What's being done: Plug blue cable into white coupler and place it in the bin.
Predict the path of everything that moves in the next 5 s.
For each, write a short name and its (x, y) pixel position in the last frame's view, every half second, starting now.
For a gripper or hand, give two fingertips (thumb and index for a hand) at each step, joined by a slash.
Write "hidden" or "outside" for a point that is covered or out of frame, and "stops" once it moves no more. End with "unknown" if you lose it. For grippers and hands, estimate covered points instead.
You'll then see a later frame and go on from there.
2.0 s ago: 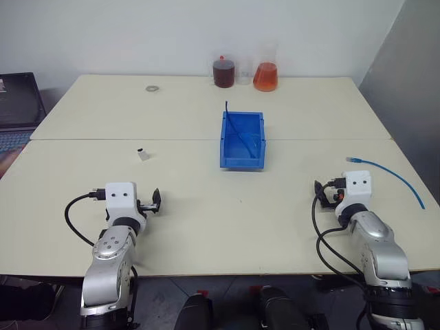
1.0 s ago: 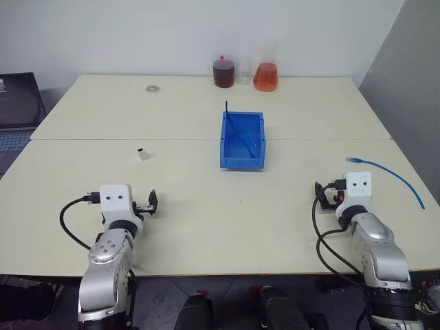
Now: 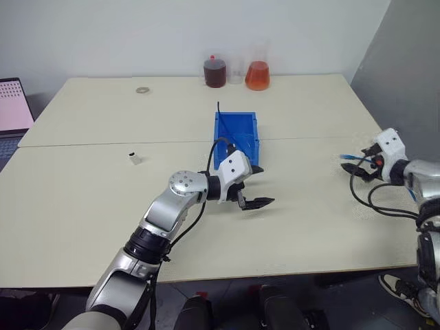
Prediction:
blue ethernet cable: (383, 168) (386, 171) (386, 171) (387, 171) (386, 170) (381, 168) (378, 166) (376, 165) (372, 164) (363, 164) (351, 179)
left gripper: (264, 170)/(275, 199) (261, 181)/(274, 210) (263, 183)/(276, 211) (262, 181)/(276, 209) (292, 191)/(302, 223) (323, 196)/(329, 229) (329, 198)/(335, 232) (323, 194)/(330, 226) (317, 181)/(327, 211) (313, 175)/(324, 204) (256, 189)/(265, 218)
right gripper: (340, 164)/(361, 151) (339, 157)/(363, 148) (336, 157)/(359, 153) (337, 158)/(360, 154) (383, 179)/(408, 174) (399, 194)/(425, 191) (389, 194)/(414, 192) (392, 191)/(412, 190) (394, 189)/(401, 188) (386, 189)/(389, 187) (383, 207)/(385, 205)
human hand: outside outside (13, 148)/(20, 144) (4, 136)/(13, 130) outside outside outside outside (1, 149)/(11, 146) outside outside

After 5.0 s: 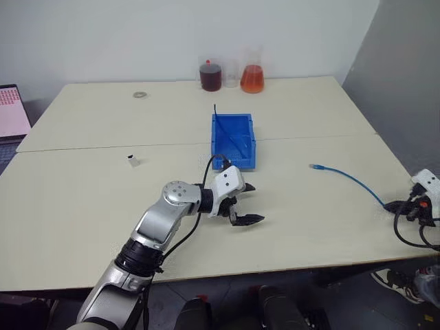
blue ethernet cable: (351, 179) (315, 181) (284, 189) (253, 196) (234, 199) (235, 199) (236, 199) (237, 199) (238, 199) (267, 172) (305, 138)
white coupler: (133, 161) (133, 161) (134, 160) (134, 159) (132, 159) (133, 159) (135, 158) (137, 157) stops
left gripper: (256, 189)/(265, 218) (212, 182)/(228, 208) (194, 199)/(212, 221) (174, 216)/(198, 232) (163, 224)/(189, 237) (161, 218)/(186, 233) (172, 209)/(190, 223) (185, 205)/(195, 215) (197, 201)/(200, 207) (223, 183)/(226, 187) (246, 162)/(249, 164)
right gripper: (383, 207)/(385, 205) (356, 197)/(357, 195) (323, 201)/(324, 198) (291, 207)/(293, 202) (271, 212)/(275, 202) (269, 212)/(276, 195) (270, 212)/(277, 193) (274, 211)/(282, 193) (277, 210)/(287, 192) (270, 198)/(280, 181) (261, 175)/(269, 172)

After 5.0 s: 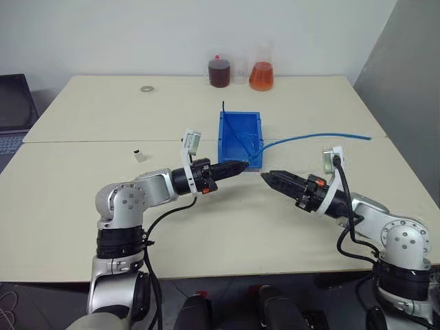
blue ethernet cable: (305, 138) (316, 140) (316, 144) (317, 137) (317, 134) (316, 128) (314, 122) (321, 120) (324, 122) (324, 123) (301, 148)
left gripper: (246, 162)/(249, 164) (255, 166)/(257, 168) (255, 169)/(257, 171) (254, 169)/(257, 170) (225, 165)/(234, 166) (176, 159)/(197, 159) (127, 154)/(160, 152) (126, 153)/(158, 149) (139, 153)/(151, 151) (149, 153)/(162, 151) (193, 177)/(201, 182)
right gripper: (261, 175)/(269, 172) (257, 162)/(261, 158) (252, 162)/(256, 159) (253, 164)/(256, 161) (254, 162)/(255, 160) (254, 158)/(256, 156) (254, 154)/(256, 152) (263, 151)/(265, 149) (265, 153)/(267, 151) (264, 155)/(266, 153) (251, 175)/(253, 171)

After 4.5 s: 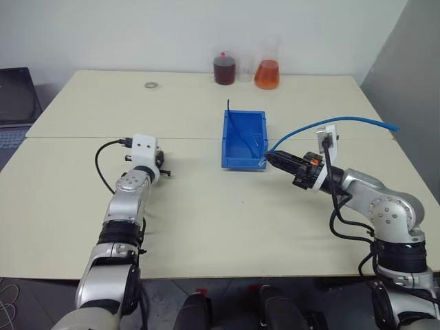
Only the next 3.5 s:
blue ethernet cable: (324, 123) (301, 148) (278, 173) (269, 184) (267, 203) (268, 191) (270, 145) (265, 102)
white coupler: hidden hidden (234, 206) (234, 209) (232, 210) (232, 209) (234, 180) (236, 142)
left gripper: (149, 153)/(162, 151) (193, 177)/(201, 182) (237, 202)/(240, 213) (236, 206)/(239, 217) (234, 206)/(238, 217) (228, 202)/(232, 215) (211, 178)/(223, 196) (198, 155)/(221, 173)
right gripper: (264, 155)/(266, 153) (251, 175)/(253, 171) (238, 195)/(240, 190) (232, 202)/(234, 197) (230, 204)/(232, 199) (231, 201)/(233, 196) (236, 170)/(238, 165) (240, 131)/(242, 128)

